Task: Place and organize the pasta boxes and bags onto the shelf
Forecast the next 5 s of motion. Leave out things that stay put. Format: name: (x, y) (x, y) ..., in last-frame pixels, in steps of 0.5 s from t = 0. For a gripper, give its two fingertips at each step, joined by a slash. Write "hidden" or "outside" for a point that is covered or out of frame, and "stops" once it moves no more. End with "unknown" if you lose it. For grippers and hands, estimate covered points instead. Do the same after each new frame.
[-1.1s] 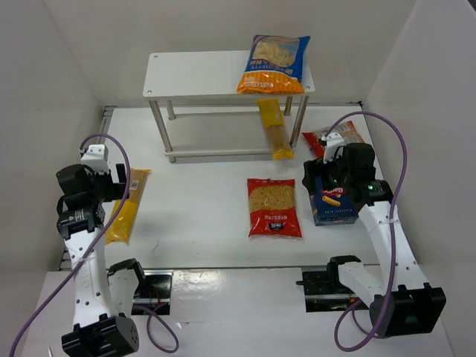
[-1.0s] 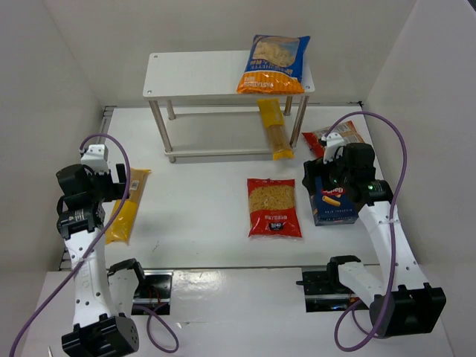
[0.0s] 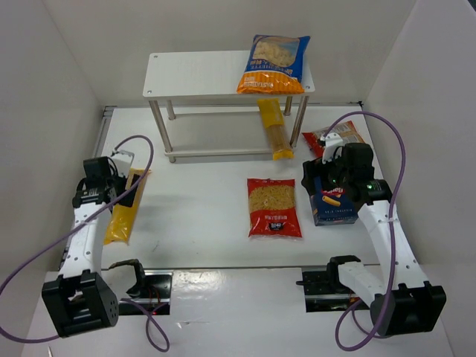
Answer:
yellow spaghetti bag: (127, 205) (127, 205) (127, 204) (123, 201) (125, 201) (139, 191) (163, 181) (185, 171) (192, 156) (194, 143) (194, 131)
robot's left gripper: (102, 190)/(129, 196) (115, 201)/(138, 209) (113, 204)/(135, 211) (120, 204)/(123, 205) (119, 208)/(124, 210) (133, 191)/(139, 194) (161, 188)/(167, 190) (183, 174)/(189, 176) (189, 156)/(196, 157) (187, 149)/(193, 151) (189, 132)/(195, 135)
robot's right gripper: (302, 182)/(325, 171) (301, 182)/(324, 171) (301, 182)/(324, 172) (301, 182)/(324, 172) (301, 182)/(324, 172) (303, 181)/(327, 170) (308, 180)/(333, 170) (321, 174)/(348, 167) (330, 172)/(359, 168) stops

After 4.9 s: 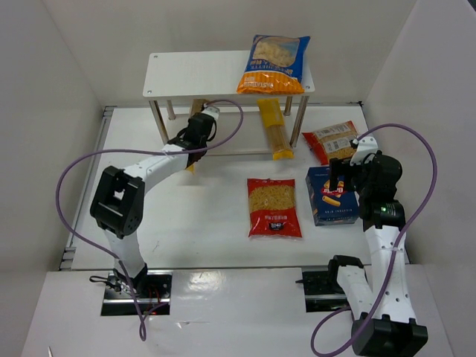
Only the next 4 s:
yellow spaghetti bag: (194, 132) (193, 127) (189, 123) (189, 124) (189, 127) (188, 132) stops
robot's left gripper: (188, 136)/(194, 139) (186, 134)/(192, 137) (180, 123)/(186, 126) (175, 117)/(192, 125) (185, 125)/(204, 136) (189, 149)/(209, 164) (139, 160)/(166, 166) (138, 181)/(162, 187) (140, 175)/(164, 184)
robot's right gripper: (330, 172)/(358, 167) (330, 172)/(359, 167) (330, 172)/(358, 167) (329, 173)/(357, 167) (329, 173)/(357, 166) (330, 173)/(358, 165) (326, 174)/(354, 166) (323, 177)/(349, 170) (322, 178)/(348, 171)

